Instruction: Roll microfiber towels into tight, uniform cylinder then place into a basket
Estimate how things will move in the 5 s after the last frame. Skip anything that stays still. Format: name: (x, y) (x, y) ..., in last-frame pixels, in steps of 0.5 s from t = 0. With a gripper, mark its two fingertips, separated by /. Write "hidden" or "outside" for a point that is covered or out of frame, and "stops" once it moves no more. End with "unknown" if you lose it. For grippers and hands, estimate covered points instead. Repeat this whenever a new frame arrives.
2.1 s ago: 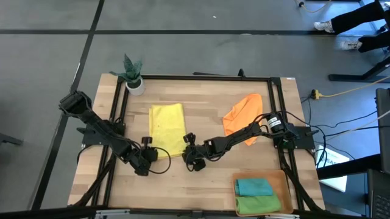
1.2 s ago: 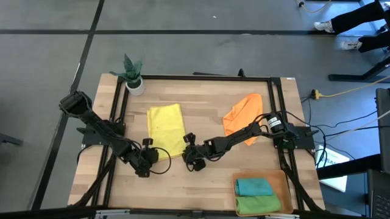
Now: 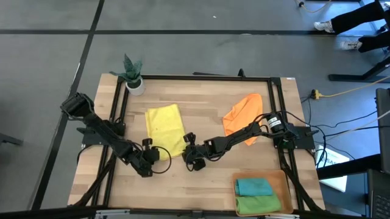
yellow microfiber towel: (166, 132) (167, 137) (167, 141) (166, 142) (166, 139) (166, 135) (167, 133) stops
robot's left gripper: (156, 158)/(156, 159) (156, 166)/(156, 166) (154, 171)/(154, 171) (154, 168)/(154, 168) (156, 161)/(156, 161) (154, 155)/(154, 155) (156, 149)/(156, 149) (157, 149)/(157, 149) (156, 146)/(157, 148) (161, 152)/(162, 155) (159, 151)/(159, 153)
robot's right gripper: (184, 151)/(183, 151) (184, 156)/(184, 155) (185, 167)/(185, 167) (183, 164)/(183, 163) (182, 159)/(182, 159) (182, 150)/(182, 150) (185, 142)/(185, 142) (186, 144)/(186, 144) (185, 144)/(186, 140) stops

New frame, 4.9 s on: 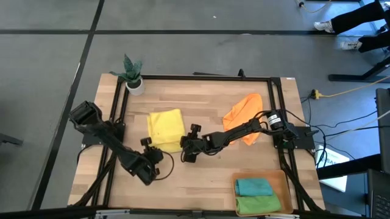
robot's left gripper: (160, 151)/(161, 154) (158, 151)/(159, 153) (158, 151)/(159, 154) (158, 151)/(159, 154) (158, 151)/(159, 154) (155, 156)/(156, 158) (152, 156)/(152, 159) (151, 156)/(151, 160) (152, 154)/(152, 158) stops
robot's right gripper: (183, 142)/(184, 138) (183, 146)/(183, 142) (183, 152)/(182, 149) (183, 149)/(182, 145) (184, 148)/(184, 148) stops

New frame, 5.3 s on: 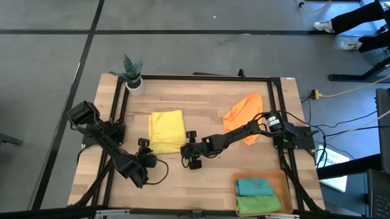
yellow microfiber towel: (167, 132) (167, 132) (167, 133) (167, 135) (167, 137) (167, 139) (167, 141) (167, 134) (165, 129) (165, 138) (166, 146)
robot's left gripper: (153, 151)/(152, 155) (152, 153)/(152, 156) (151, 151)/(151, 153) (149, 160)/(149, 160) (150, 159)/(150, 159) (151, 157)/(151, 157) (150, 163)/(150, 163) (154, 153)/(154, 153) (154, 148)/(154, 148) (153, 158)/(153, 158) (153, 169)/(153, 169)
robot's right gripper: (184, 151)/(184, 150) (184, 151)/(184, 150) (184, 151)/(184, 151) (184, 156)/(184, 156) (183, 154)/(183, 154) (183, 157)/(183, 157) (182, 161)/(182, 161) (184, 144)/(184, 144) (184, 134)/(184, 134) (184, 147)/(184, 147) (185, 159)/(185, 159)

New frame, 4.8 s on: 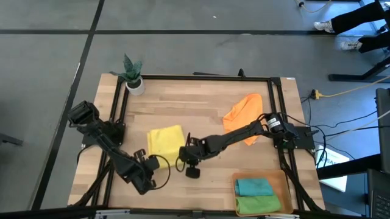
yellow microfiber towel: (166, 147) (166, 144) (165, 149) (165, 161) (165, 163) (163, 161) (162, 160) (160, 160) (157, 160) stops
robot's left gripper: (153, 169)/(153, 169) (152, 162)/(152, 162) (152, 173)/(152, 173) (154, 187)/(154, 187) (152, 178)/(152, 178) (149, 174)/(149, 174) (149, 174)/(149, 174) (148, 174)/(148, 175) (141, 172)/(142, 175) (143, 169)/(144, 172) (153, 172)/(154, 175)
robot's right gripper: (186, 160)/(186, 160) (183, 149)/(183, 149) (185, 163)/(185, 163) (187, 178)/(187, 177) (181, 164)/(181, 164) (182, 160)/(182, 160) (181, 161)/(181, 160) (177, 163)/(177, 158) (176, 164)/(176, 156) (175, 158)/(176, 151) (175, 158)/(176, 151)

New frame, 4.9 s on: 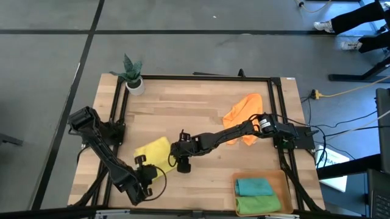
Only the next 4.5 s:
robot's left gripper: (153, 173)/(154, 176) (152, 170)/(153, 174) (152, 170)/(153, 174) (152, 170)/(153, 174) (152, 170)/(153, 174) (152, 170)/(153, 174) (152, 175)/(152, 179) (147, 181)/(148, 185) stops
robot's right gripper: (175, 158)/(176, 151) (174, 162)/(173, 154) (178, 172)/(174, 165) (176, 167)/(173, 161) (176, 164)/(174, 158) (175, 160)/(175, 160) (176, 162)/(176, 161) (178, 164)/(178, 164) stops

